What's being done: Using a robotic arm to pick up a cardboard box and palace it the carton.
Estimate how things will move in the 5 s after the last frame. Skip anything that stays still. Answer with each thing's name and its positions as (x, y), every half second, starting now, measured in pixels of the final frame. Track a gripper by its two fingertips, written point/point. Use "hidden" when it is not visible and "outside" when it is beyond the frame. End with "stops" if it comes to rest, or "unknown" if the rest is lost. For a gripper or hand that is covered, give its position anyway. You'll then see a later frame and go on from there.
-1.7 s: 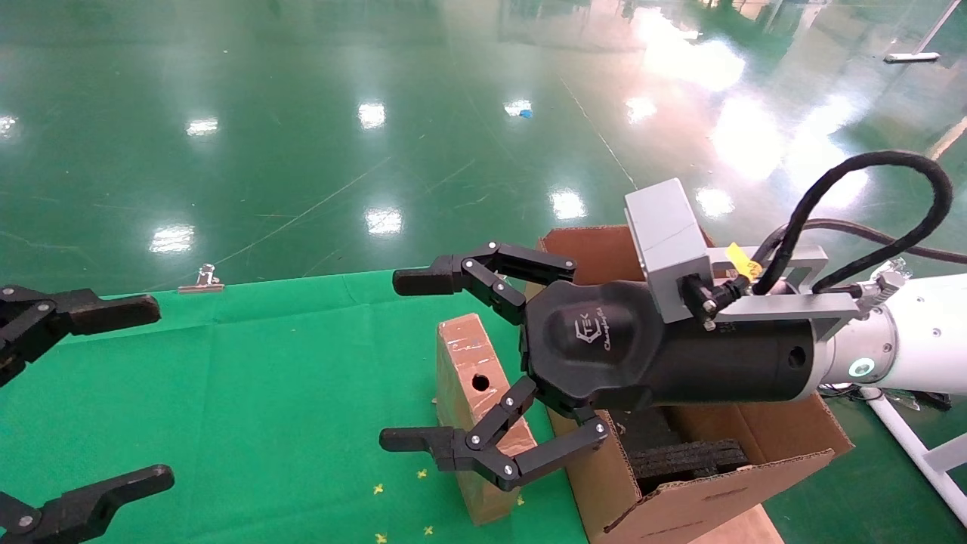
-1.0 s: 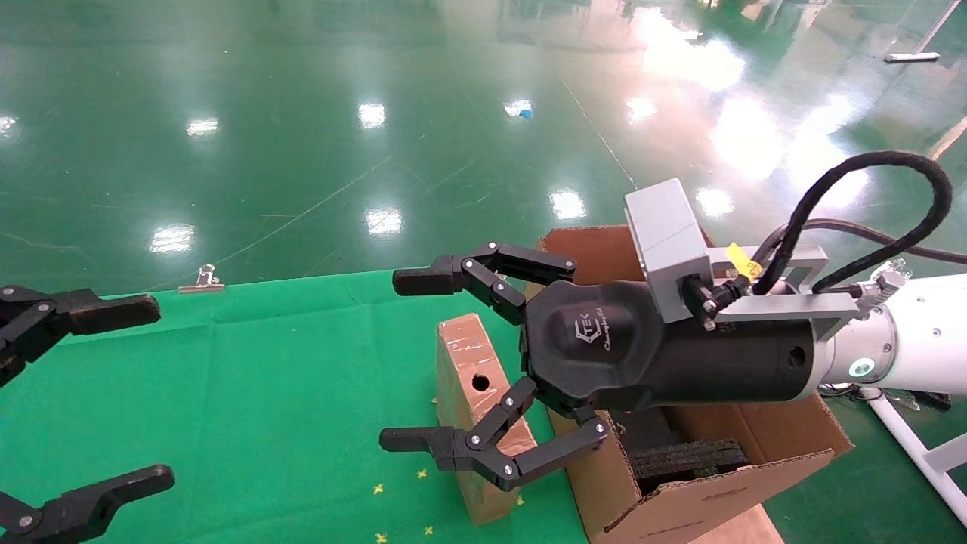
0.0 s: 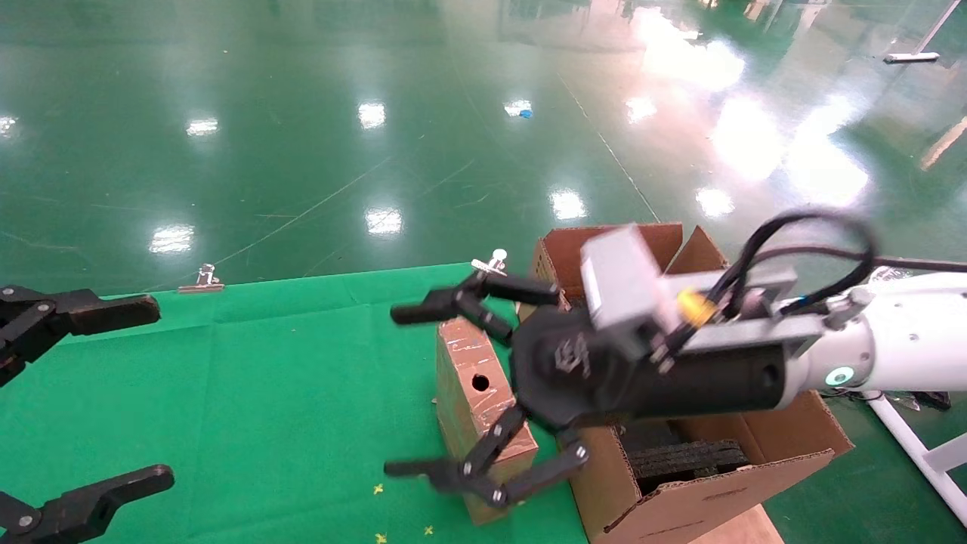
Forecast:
small brown cardboard box with hole: (482, 419) (482, 419) (482, 419) (485, 419) (486, 419) (485, 419) (485, 419) (490, 419) (496, 417) (525, 327) (622, 215)
robot's right gripper: (373, 481)/(375, 354) (406, 498)/(383, 408) (460, 409)/(430, 336) (496, 431)/(463, 361) (472, 386)/(467, 313) (459, 383)/(487, 331) (446, 416)/(479, 368) (463, 431)/(493, 383) (482, 428)/(504, 391) (505, 345)/(515, 330) (628, 199)/(637, 193)

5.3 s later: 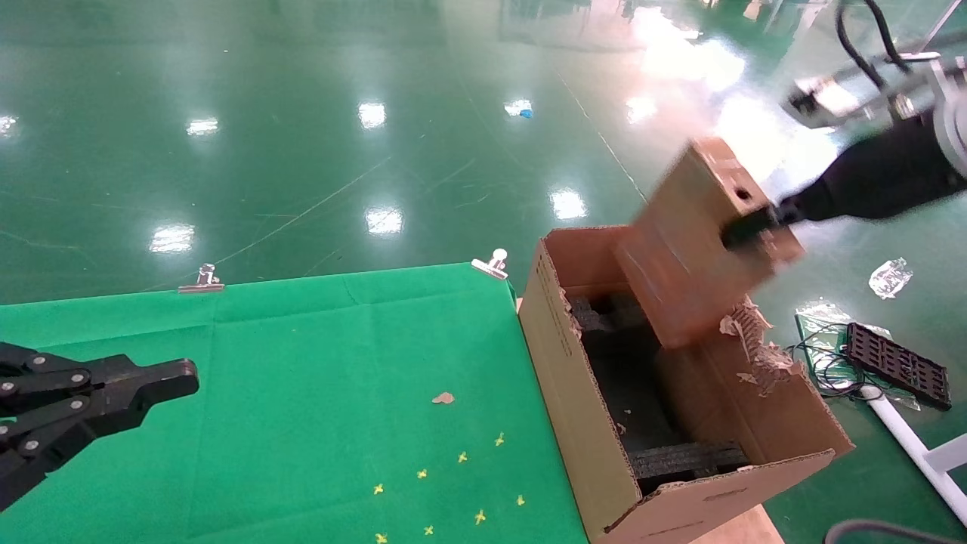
small brown cardboard box with hole: (706, 242) (724, 297) (732, 341) (724, 360) (708, 371) (700, 373) (693, 382) (674, 411) stops
robot's right gripper: (692, 235)/(702, 232) (730, 297)/(741, 296) (732, 328)/(743, 326) (727, 351)/(737, 349) (696, 373)/(705, 370) (687, 375)/(694, 372) (690, 368)/(705, 363) (669, 315)/(700, 303) (642, 218)/(682, 194) (562, 240)/(596, 210) (481, 274)/(510, 233)

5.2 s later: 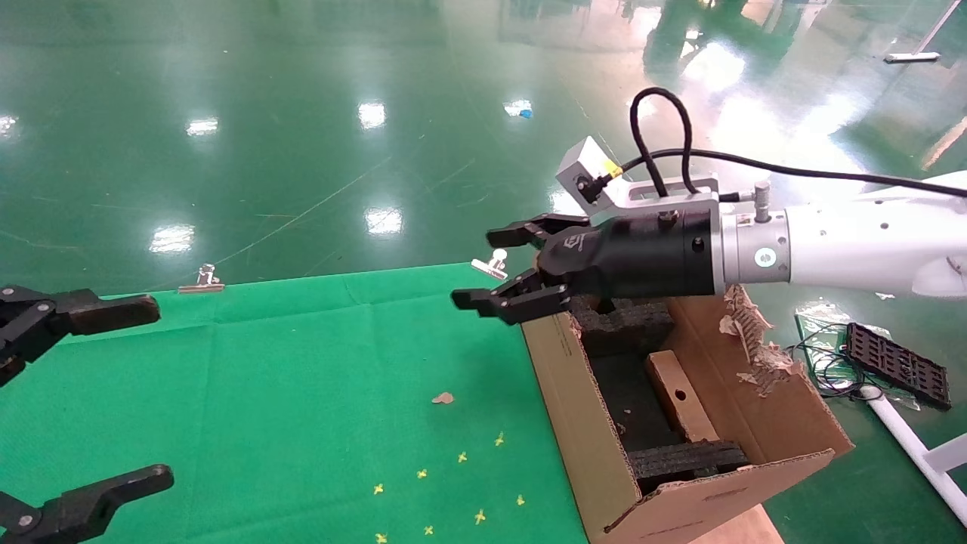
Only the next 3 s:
robot's right gripper: (453, 288)/(480, 241) (398, 338)/(419, 260) (370, 424)/(381, 293) (369, 434)/(379, 297) (370, 427)/(381, 294) stops

